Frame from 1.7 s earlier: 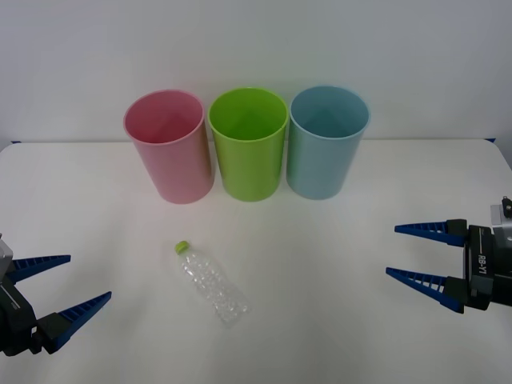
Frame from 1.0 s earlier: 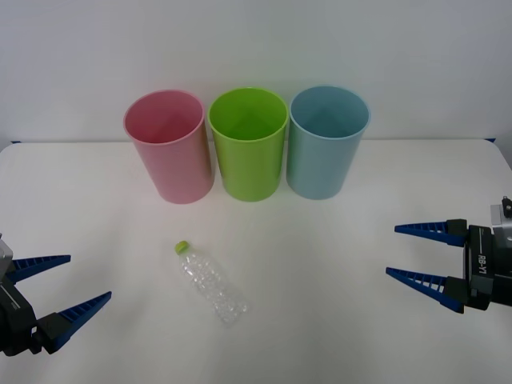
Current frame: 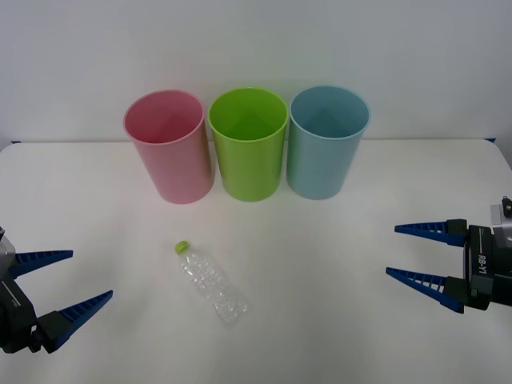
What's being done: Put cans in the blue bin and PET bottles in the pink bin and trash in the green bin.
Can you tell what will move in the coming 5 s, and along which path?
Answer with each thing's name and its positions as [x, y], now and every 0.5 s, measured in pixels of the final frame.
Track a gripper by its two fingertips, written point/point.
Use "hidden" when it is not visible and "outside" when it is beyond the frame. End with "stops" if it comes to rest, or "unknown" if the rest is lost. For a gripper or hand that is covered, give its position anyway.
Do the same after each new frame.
robot's left gripper: [108, 294]/[72, 257] [134, 299]/[105, 244] [159, 290]/[153, 225] [162, 271]/[170, 211] [154, 271]/[170, 215] [131, 304]/[163, 253] [152, 304]/[190, 262] [161, 313]/[201, 275] [182, 316]/[220, 280] [205, 304]/[240, 270] [204, 291]/[238, 259]

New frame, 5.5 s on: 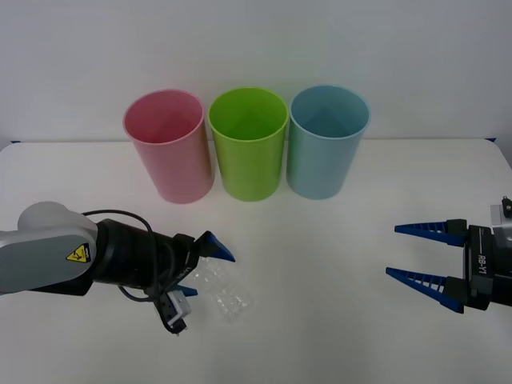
clear plastic bottle with green cap: [211, 283] [211, 283] [211, 283] [213, 278] [214, 274] [211, 271] [193, 287] [197, 270] [202, 234] [196, 183] [166, 108]
robot's left gripper: [198, 291]/[232, 262] [197, 297]/[233, 269] [200, 296]/[235, 270] [203, 296]/[236, 274] [218, 285]/[225, 281] [221, 278]/[222, 278] [204, 294]/[204, 293] [216, 283]/[216, 282] [214, 234]/[213, 233] [210, 171]/[209, 170] [179, 94]/[178, 94]

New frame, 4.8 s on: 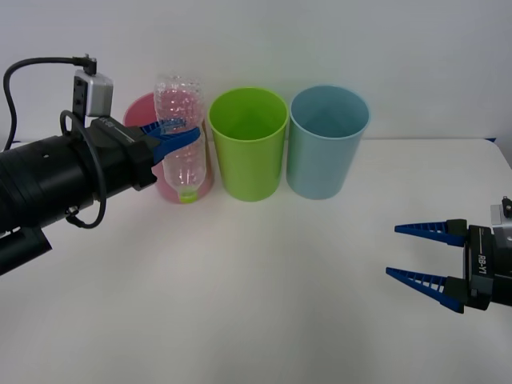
clear plastic bottle with green cap: [182, 137] [143, 65] [134, 50] [126, 38] [129, 43] [134, 40] [145, 80] [160, 141] [163, 154] stops
robot's left gripper: [193, 126]/[192, 125] [153, 54]/[152, 54] [125, 18]/[124, 18] [129, 19]/[128, 19] [139, 34]/[138, 34] [147, 33]/[137, 30] [168, 35]/[124, 21] [167, 45]/[122, 27] [140, 98]/[105, 73] [113, 186]/[87, 151] [105, 253]/[83, 212]

